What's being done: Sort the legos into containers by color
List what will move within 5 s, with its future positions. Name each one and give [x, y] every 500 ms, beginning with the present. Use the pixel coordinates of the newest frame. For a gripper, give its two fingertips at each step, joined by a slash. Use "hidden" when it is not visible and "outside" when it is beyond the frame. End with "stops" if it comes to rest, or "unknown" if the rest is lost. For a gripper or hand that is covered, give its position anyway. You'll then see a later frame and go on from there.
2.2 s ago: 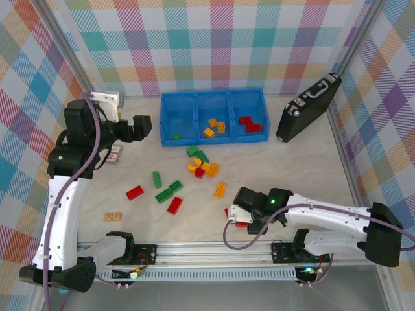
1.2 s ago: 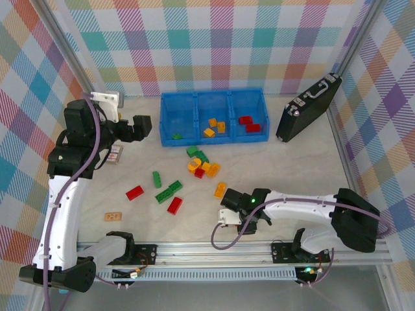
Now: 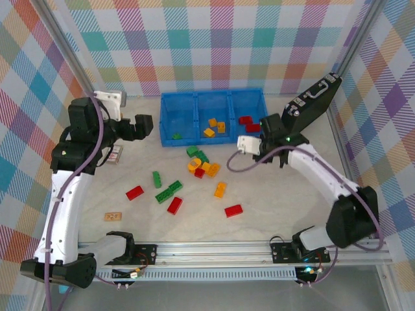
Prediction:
robot's left gripper: [123, 115]/[149, 118] [126, 117]/[151, 119] [128, 118]/[153, 120] [129, 119]/[154, 120] [127, 116]/[152, 118] [128, 115]/[153, 117] [134, 117]/[157, 118] stops
robot's right gripper: [255, 154]/[256, 147] [249, 121]/[250, 115] [248, 108]/[250, 102] [248, 111]/[251, 101] [246, 122]/[248, 108] [242, 198]/[241, 183] [241, 216]/[239, 200] [235, 217]/[233, 202] [235, 219]/[232, 207] [235, 216]/[234, 209] [244, 158]/[245, 151]

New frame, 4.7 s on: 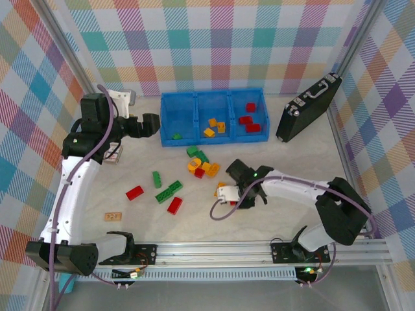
long red brick: [237, 200] hidden hidden hidden hidden [251, 112] stops
robot's left gripper: [133, 117]/[157, 118] [131, 118]/[154, 118] [127, 119]/[150, 118] [127, 118]/[150, 117] [120, 115]/[145, 115] [118, 115]/[144, 117] [119, 115]/[146, 120] [116, 116]/[144, 121] [118, 115]/[145, 120] stops
robot's right gripper: [239, 204]/[238, 197] [250, 129]/[251, 123] [249, 117]/[252, 111] [248, 117]/[253, 107] [247, 111]/[258, 93] [243, 118]/[267, 105] [242, 145]/[266, 141] [239, 152]/[259, 150] [224, 162]/[247, 169] [206, 179]/[228, 185] [209, 189]/[225, 194]

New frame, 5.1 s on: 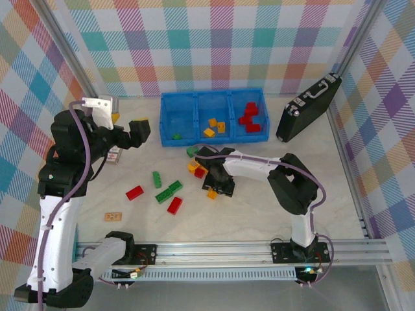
long orange brick: [214, 191] [219, 193] [222, 161] hidden hidden hidden hidden [213, 131] stops
robot's left gripper: [120, 114]/[147, 120] [120, 114]/[147, 120] [122, 114]/[149, 119] [147, 119]/[166, 130] [156, 116]/[172, 123] [160, 124]/[180, 126] [152, 153]/[174, 155] [160, 166]/[178, 173] [168, 178]/[183, 185] [171, 181]/[182, 187] [167, 181]/[182, 188]
robot's right gripper: [210, 190]/[225, 194] [216, 194]/[223, 196] [218, 168]/[225, 167] [217, 121]/[223, 119] [214, 120]/[220, 117] [211, 121]/[221, 116] [226, 115]/[244, 105] [250, 157]/[270, 140] [253, 173]/[272, 154] [252, 175]/[271, 156] [252, 177]/[270, 156]

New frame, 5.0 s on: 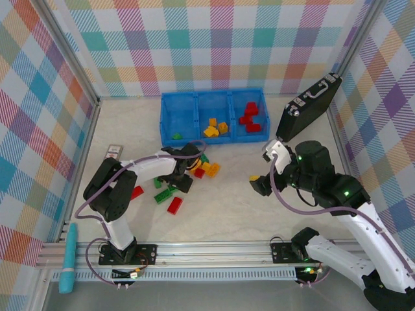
green brick: [175, 187] [175, 187] [175, 187] hidden hidden hidden [184, 129] stops
robot's left gripper: [167, 181]/[182, 188] [165, 186]/[180, 194] [170, 187]/[180, 193] [172, 184]/[178, 187] [175, 124]/[181, 125] [173, 126]/[185, 129] [154, 131]/[170, 131] [142, 173]/[157, 171] [149, 178]/[162, 177] [156, 180]/[161, 180] [162, 140]/[167, 139]
robot's right gripper: [252, 177]/[270, 156] [253, 178]/[271, 157] [253, 177]/[272, 156] [252, 176]/[270, 155] [252, 176]/[270, 155] [251, 176]/[270, 154] [250, 177]/[268, 155] [246, 177]/[263, 155] [242, 174]/[259, 153] stops

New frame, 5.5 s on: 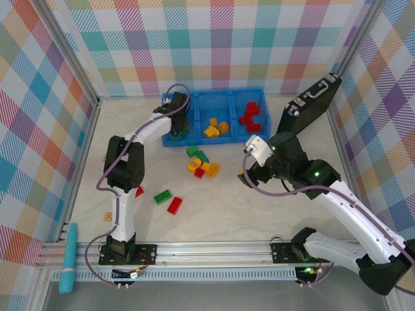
robot's left gripper: [174, 125]/[179, 124] [171, 124]/[181, 123] [154, 171]/[169, 167] [145, 201]/[162, 194] [150, 201]/[169, 191] [154, 201]/[171, 193] [159, 196]/[172, 190] [168, 141]/[180, 136] [174, 128]/[185, 122] [171, 116]/[187, 110] [174, 138]/[191, 134]

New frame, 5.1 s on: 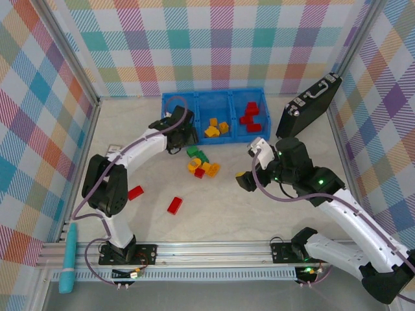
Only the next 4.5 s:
small green brick: [193, 151] [193, 151] hidden hidden hidden hidden hidden hidden hidden [180, 122]
robot's left gripper: [175, 142]/[192, 138] [182, 152]/[197, 148] [185, 155]/[199, 151] [189, 152]/[198, 149] [185, 156]/[193, 153] [176, 129]/[185, 127] [172, 125]/[183, 122] [177, 125]/[191, 124] [193, 142]/[207, 144] [196, 147]/[211, 151]

